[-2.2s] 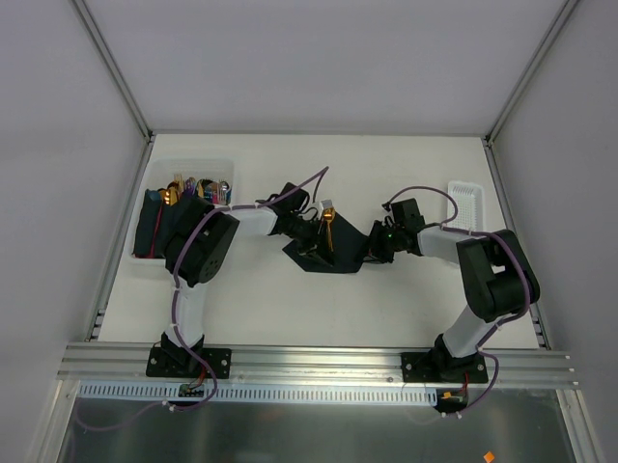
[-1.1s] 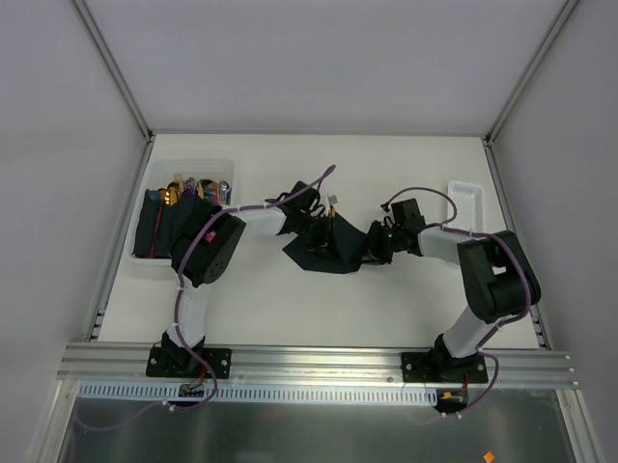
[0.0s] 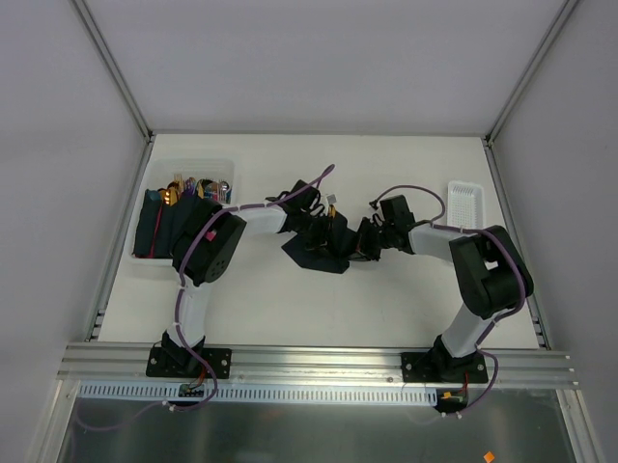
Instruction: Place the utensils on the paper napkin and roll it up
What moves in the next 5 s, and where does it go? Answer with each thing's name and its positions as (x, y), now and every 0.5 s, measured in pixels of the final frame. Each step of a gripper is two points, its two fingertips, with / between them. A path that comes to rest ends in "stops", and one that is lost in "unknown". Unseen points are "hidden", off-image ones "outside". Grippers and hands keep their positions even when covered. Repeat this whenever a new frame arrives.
robot's left gripper: (337, 258)/(339, 257) (326, 260)/(328, 260) (322, 265)/(324, 265) (324, 263)/(326, 263) (324, 263)/(326, 263) (315, 264)/(318, 263) (297, 223)/(301, 222) (317, 224)/(320, 223) (317, 241)/(319, 241) (314, 246)/(315, 245) (314, 246)/(315, 245)
robot's right gripper: (340, 257)/(340, 257) (342, 257)/(342, 257) (342, 256)/(342, 256) (335, 250)/(335, 250) (328, 254)/(328, 254) (324, 255)/(328, 258) (315, 248)/(328, 256) (312, 245)/(328, 256) (312, 245)/(328, 256) (321, 246)/(329, 251) (324, 245)/(325, 246)

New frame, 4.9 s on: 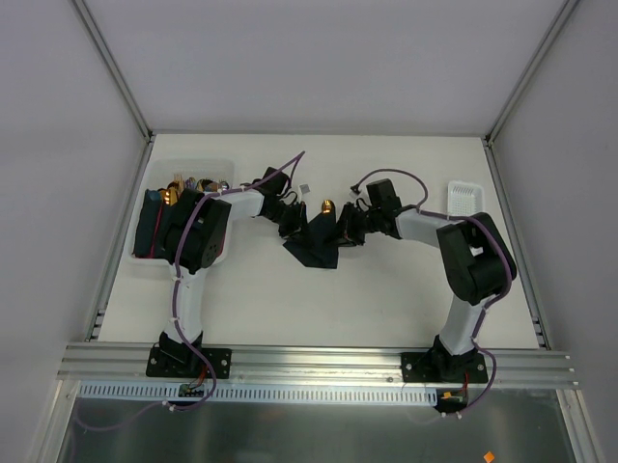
gold spoon: (329, 225) (329, 225) (328, 231) (326, 228) (328, 227) (328, 227) (328, 227) (331, 231) (327, 237) stops
robot's left gripper: (314, 246)/(315, 245) (314, 245)/(314, 245) (313, 255)/(313, 255) (313, 250)/(314, 250) (313, 248)/(313, 248) (313, 248)/(313, 248) (313, 248)/(313, 248) (305, 231)/(307, 231) (302, 240)/(304, 240) (306, 250)/(309, 249) (309, 250)/(311, 250)
robot's right gripper: (324, 243)/(325, 244) (327, 263)/(327, 264) (331, 274)/(331, 274) (320, 280)/(322, 282) (340, 237)/(346, 241) (325, 221)/(327, 222) (320, 236)/(320, 236) (322, 239)/(322, 239) (321, 246)/(321, 246) (313, 243)/(313, 243) (318, 245)/(318, 245)

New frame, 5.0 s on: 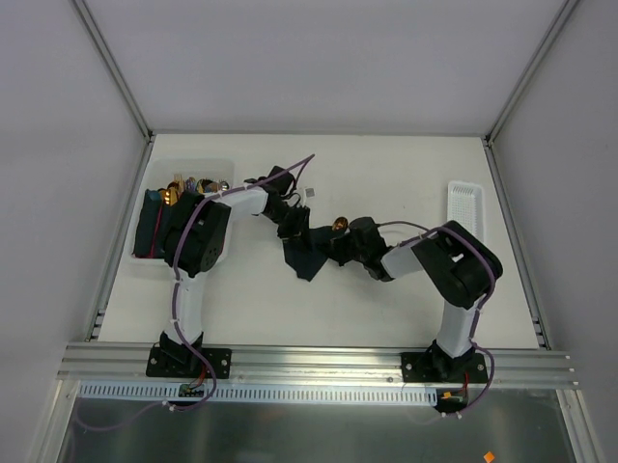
dark paper napkin: (310, 251) (315, 254) (318, 253) (318, 252) (318, 251) (318, 249) (318, 248) (318, 248) (321, 248) (321, 252) (323, 254)
robot's left gripper: (308, 250)/(311, 250) (313, 252)/(315, 252) (313, 252)/(315, 252) (313, 251)/(315, 252) (312, 250)/(316, 250) (284, 214)/(292, 215) (297, 228)/(306, 231) (305, 231)/(305, 231) (321, 239)/(321, 239) (323, 261)/(324, 262) (324, 263)/(324, 263)
robot's right gripper: (318, 245)/(318, 245) (326, 250)/(326, 253) (332, 218)/(334, 221) (334, 241)/(334, 241) (335, 247)/(335, 247) (336, 246)/(336, 246) (336, 245)/(336, 245) (336, 244)/(336, 244) (337, 243)/(337, 243) (337, 243)/(337, 243) (341, 244)/(342, 245)

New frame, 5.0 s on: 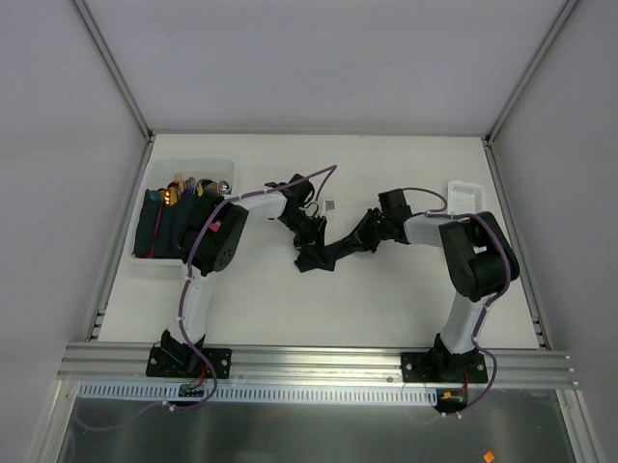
dark paper napkin: (323, 254) (323, 254) (322, 253) (321, 253) (324, 259) (327, 263) stops
robot's left gripper: (324, 263)/(324, 263) (323, 263)/(324, 263) (323, 263)/(323, 263) (326, 255)/(327, 255) (328, 273)/(328, 273) (331, 277)/(331, 277) (331, 278)/(331, 278) (331, 278)/(331, 278) (325, 274)/(332, 275) (307, 244)/(314, 247) (316, 256)/(320, 260)
robot's right gripper: (341, 244)/(342, 245) (349, 245)/(349, 245) (352, 245)/(352, 245) (351, 244)/(351, 244) (351, 245)/(351, 245) (354, 247)/(354, 248) (360, 240)/(361, 241) (343, 251)/(343, 251) (339, 256)/(339, 256) stops

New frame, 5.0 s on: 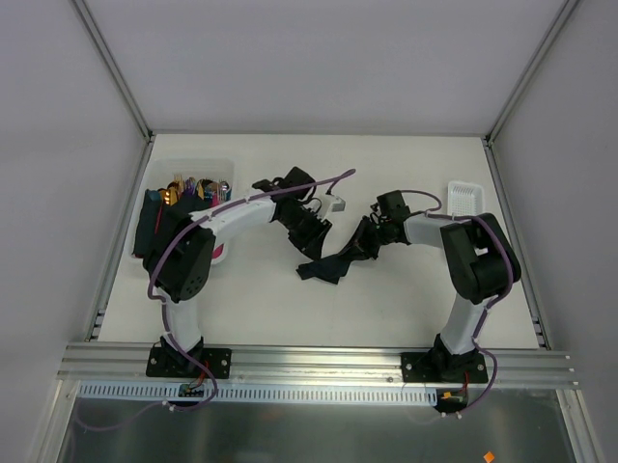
robot's left gripper: (316, 256)/(320, 260) (307, 282)/(308, 285) (309, 270)/(310, 274) (322, 273)/(324, 275) (319, 279)/(319, 279) (319, 277)/(319, 277) (318, 274)/(318, 274) (315, 270)/(317, 270) (313, 265)/(315, 265) (309, 276)/(309, 276) (309, 274)/(309, 274)
robot's right gripper: (339, 256)/(341, 257) (340, 256)/(341, 257) (340, 257)/(341, 257) (341, 257)/(341, 258) (340, 252)/(343, 256) (349, 240)/(357, 245) (336, 253)/(340, 256) (335, 260)/(339, 263) (335, 260)/(339, 263) (335, 260)/(340, 263) (329, 242)/(335, 246)

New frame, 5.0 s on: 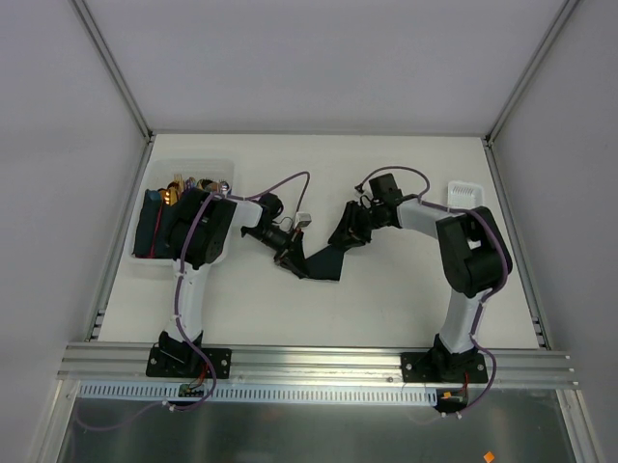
dark paper napkin: (323, 263) (323, 263) (326, 265) (326, 265) (323, 263) (323, 262) (323, 263) (325, 263) (326, 261) (324, 235) (328, 227)
gold spoon: hidden hidden hidden hidden hidden hidden hidden hidden hidden (334, 220) (341, 207)
robot's left gripper: (309, 274)/(309, 274) (309, 273)/(309, 273) (307, 276)/(307, 276) (307, 277)/(307, 276) (303, 266)/(306, 265) (296, 248)/(304, 252) (314, 249)/(326, 256) (319, 257)/(328, 261) (325, 264)/(325, 264) (324, 236)/(325, 236) (330, 230)/(330, 230)
robot's right gripper: (329, 242)/(335, 245) (326, 244)/(330, 248) (332, 237)/(338, 242) (330, 252)/(336, 256) (331, 255)/(337, 259) (332, 256)/(337, 259) (333, 257)/(338, 260) (335, 257)/(338, 260) (334, 256)/(340, 260) (345, 221)/(360, 228) (349, 208)/(362, 211)

